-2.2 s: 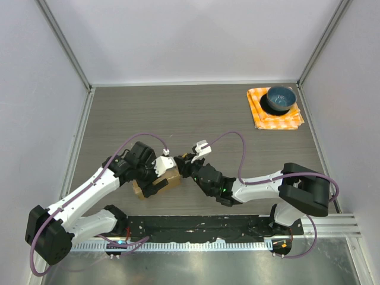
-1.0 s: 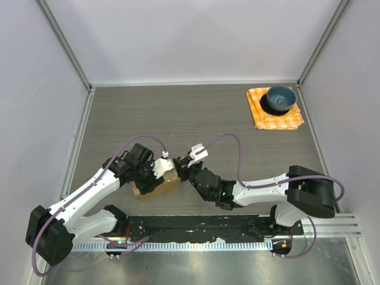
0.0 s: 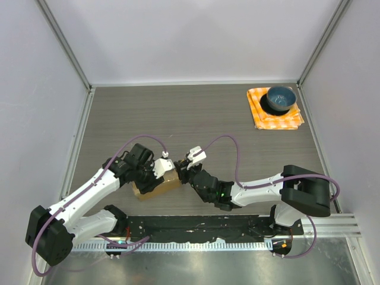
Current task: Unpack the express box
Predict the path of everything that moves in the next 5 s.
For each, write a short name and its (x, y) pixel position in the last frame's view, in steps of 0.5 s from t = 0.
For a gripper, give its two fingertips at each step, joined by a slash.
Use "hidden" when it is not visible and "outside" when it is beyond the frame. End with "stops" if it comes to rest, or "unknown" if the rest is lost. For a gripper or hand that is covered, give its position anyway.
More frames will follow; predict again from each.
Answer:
robot's right gripper: (176, 163)/(179, 161) (175, 165)/(178, 164) (178, 167)/(181, 166) (181, 170)/(184, 169) (181, 172)/(184, 171) (179, 171)/(183, 170) (180, 171)/(184, 171) (181, 174)/(184, 173) (178, 175)/(182, 174) (180, 180)/(183, 179) (180, 185)/(184, 184)

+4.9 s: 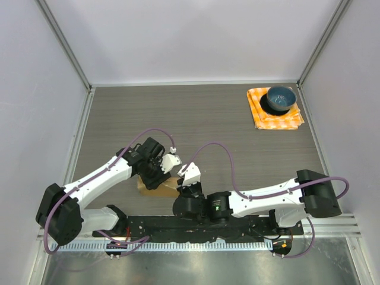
brown cardboard box: (161, 186) (161, 177) (162, 181) (161, 195) (160, 201) stops
yellow utility knife: hidden hidden (188, 191) (186, 198) (180, 205) (178, 205) hidden hidden hidden hidden hidden
robot's left gripper: (152, 179)/(156, 187) (154, 177)/(158, 185) (154, 177)/(157, 184) (157, 187)/(157, 196) (159, 192)/(158, 200) stops
robot's right gripper: (180, 185)/(184, 184) (183, 191)/(186, 189) (184, 191)/(186, 188) (181, 196)/(182, 193) (172, 207)/(173, 203) (172, 203)/(172, 199) (175, 204)/(175, 200) (177, 204)/(178, 200) (178, 208)/(179, 204) stops

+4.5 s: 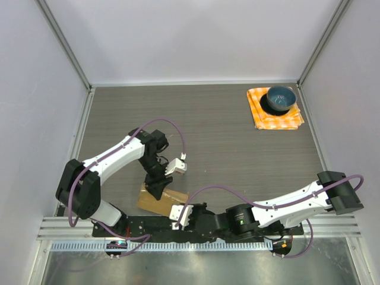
brown cardboard box: (163, 201) (162, 201) (160, 202) (157, 202) (154, 200) (151, 197) (145, 194) (141, 182) (156, 170) (172, 168) (173, 169)
robot's left gripper: (160, 192)/(159, 199) (160, 193)/(159, 199) (156, 193)/(155, 200) (152, 194)/(151, 201) (149, 191)/(147, 198) (146, 190)/(145, 197) (141, 187)/(141, 193) (134, 177)/(134, 184) (149, 168)/(152, 175) (163, 160)/(171, 174) (158, 152)/(168, 170)
robot's right gripper: (181, 208)/(182, 205) (181, 208)/(182, 205) (177, 209)/(178, 205) (174, 209)/(175, 205) (170, 207)/(171, 203) (168, 202)/(169, 198) (171, 199)/(172, 195) (198, 196)/(198, 195) (189, 193)/(189, 192) (190, 197)/(190, 196) (190, 201)/(191, 200)

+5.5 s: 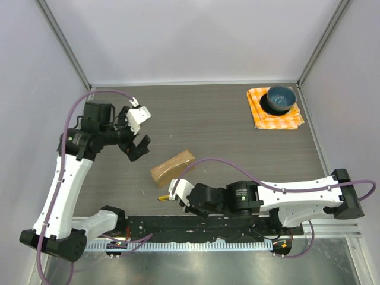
yellow utility knife: (170, 197) (166, 185) (167, 175) (169, 168) (171, 159) (172, 150) (171, 150) (171, 151) (169, 151) (167, 153) (166, 154)
robot's left gripper: (138, 130)/(150, 151) (154, 148)/(154, 173) (162, 159)/(159, 184) (166, 165)/(164, 176) (165, 171)/(165, 172) (167, 159)/(166, 160) (167, 162)/(166, 163) (166, 164)/(166, 166) (166, 166)/(165, 167) (163, 168)/(163, 169) (161, 170)/(161, 171)
robot's right gripper: (189, 205)/(189, 204) (183, 194)/(184, 193) (186, 184)/(186, 183) (184, 180)/(184, 179) (181, 177)/(183, 172) (178, 165)/(183, 154) (164, 159)/(166, 150) (161, 162)/(162, 153) (160, 158)/(161, 155) (156, 161)/(157, 156) (155, 162)/(155, 160)

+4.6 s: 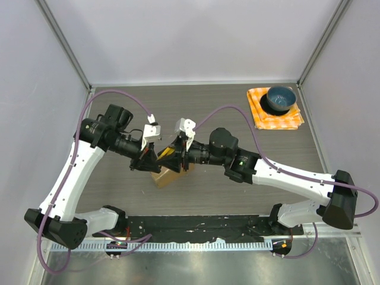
yellow utility knife: (166, 153) (166, 156) (169, 167) (178, 178) hidden hidden hidden hidden hidden (147, 174) hidden
robot's left gripper: (162, 169)/(162, 171) (160, 170)/(160, 172) (155, 158)/(161, 177) (161, 148)/(171, 163) (165, 151)/(172, 167) (166, 156)/(172, 171) (164, 159)/(171, 173) (162, 159)/(171, 171) (159, 163)/(169, 174) stops
robot's right gripper: (155, 163)/(157, 156) (154, 163)/(155, 160) (167, 168)/(168, 164) (173, 180)/(174, 176) (150, 186)/(152, 183) (151, 169)/(154, 166) (150, 170)/(152, 167) (149, 172)/(152, 170) (147, 173)/(149, 171) (145, 175)/(147, 172) (145, 166)/(147, 164)

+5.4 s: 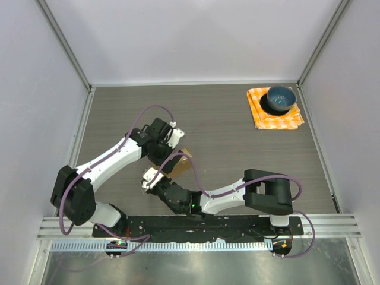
robot's left gripper: (156, 158)/(171, 171) (154, 162)/(167, 175) (155, 163)/(166, 175) (155, 164)/(167, 175) (155, 164)/(166, 174) (154, 165)/(165, 175) (155, 166)/(164, 175) (157, 168)/(165, 177) (158, 169)/(166, 178) (158, 169)/(165, 177) (156, 169)/(163, 177)
robot's right gripper: (145, 171)/(147, 169) (145, 173)/(147, 170) (144, 170)/(147, 168) (145, 171)/(148, 169) (144, 170)/(147, 168) (146, 175)/(148, 173) (148, 179)/(150, 176) (149, 178)/(151, 176) (151, 180)/(153, 177) (153, 180)/(154, 177) (150, 181)/(152, 178)

